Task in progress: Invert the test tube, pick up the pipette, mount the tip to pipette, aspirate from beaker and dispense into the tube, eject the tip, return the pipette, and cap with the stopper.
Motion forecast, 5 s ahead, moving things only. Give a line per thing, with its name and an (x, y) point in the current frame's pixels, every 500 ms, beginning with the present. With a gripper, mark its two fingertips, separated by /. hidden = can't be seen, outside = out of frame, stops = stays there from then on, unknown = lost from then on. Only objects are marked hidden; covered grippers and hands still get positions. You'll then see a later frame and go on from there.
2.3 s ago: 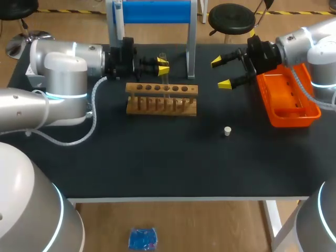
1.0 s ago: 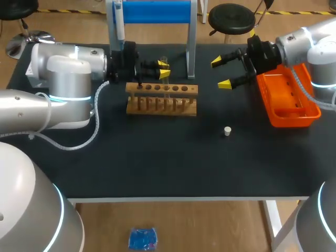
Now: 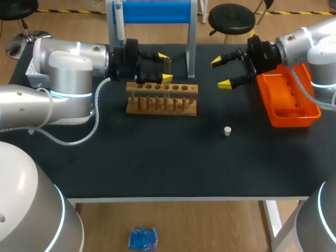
robot's left gripper: (169, 60)/(172, 75) (166, 58)/(171, 74) (152, 52)/(159, 67) (141, 49)/(150, 65) (142, 49)/(150, 65) (108, 49)/(119, 64) (67, 53)/(81, 65) (47, 57)/(64, 65) (38, 58)/(60, 64) (37, 60)/(60, 64) (41, 60)/(62, 61)

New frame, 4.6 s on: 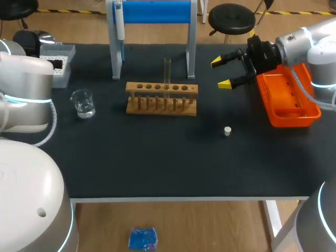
robot's left gripper: (37, 60)/(60, 63) (43, 60)/(62, 61) (45, 59)/(60, 59) (45, 57)/(57, 57) (45, 58)/(57, 58) (46, 58)/(57, 58) (46, 60)/(57, 59) (47, 60)/(57, 60) (48, 60)/(55, 60) (49, 60)/(55, 60) (51, 61)/(53, 61)

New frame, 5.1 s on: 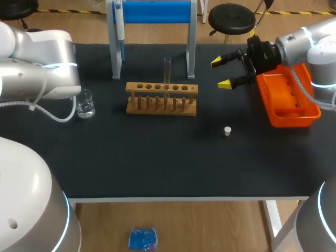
translucent blue pipette tip: hidden hidden hidden hidden hidden hidden (113, 66) (121, 66) (133, 66) (147, 68) (163, 70)
robot's left gripper: (51, 61)/(53, 61) (51, 60)/(53, 60) (49, 57)/(51, 57) (46, 49)/(48, 49) (50, 36)/(52, 37) (79, 35)/(81, 36) (108, 55)/(110, 57) (109, 56)/(110, 58) (119, 58)/(120, 60) (154, 62)/(155, 63) (166, 63)/(167, 65)

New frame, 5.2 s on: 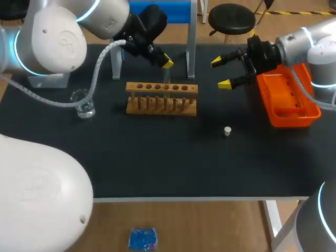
robot's left gripper: (170, 63)/(171, 64) (173, 69)/(174, 71) stops
robot's right gripper: (216, 85)/(210, 67) (216, 85)/(210, 67) (216, 85)/(210, 67) (231, 90)/(220, 71) (222, 103)/(211, 82) (190, 101)/(184, 80) (174, 95)/(169, 74) (168, 90)/(164, 74) (166, 85)/(164, 78) stops

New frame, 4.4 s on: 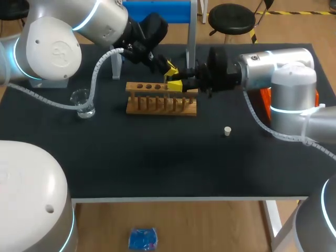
translucent blue pipette tip: (171, 77) (171, 77) (171, 77) (171, 77) (171, 77) (183, 81) (216, 86) (248, 92) (257, 98) stops
robot's left gripper: (174, 70)/(175, 72) (174, 70)/(175, 72) (174, 70)/(175, 72) (174, 71)/(175, 72) (175, 71)/(176, 73) (172, 65)/(177, 77) (170, 61)/(180, 81) (170, 61)/(180, 81) (170, 61)/(180, 81) (170, 61)/(180, 81) (151, 55)/(163, 72)
robot's right gripper: (165, 84)/(164, 79) (165, 82)/(164, 79) (167, 92)/(162, 74) (163, 85)/(161, 80) (164, 82)/(164, 81) (170, 86)/(169, 84) (209, 90)/(208, 89) (241, 94)/(240, 93) (250, 101)/(249, 99) stops

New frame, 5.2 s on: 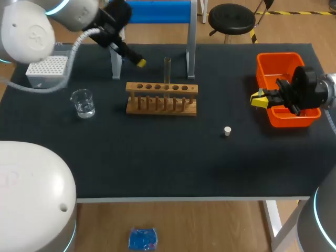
robot's left gripper: (127, 48)/(142, 62) (91, 36)/(113, 43) (100, 29)/(126, 34) (107, 30)/(133, 33) (108, 23)/(133, 25) (108, 15)/(133, 16) (111, 11)/(135, 12) (112, 13)/(136, 14) (112, 14)/(135, 15) (111, 14)/(135, 15) (118, 15)/(130, 15)

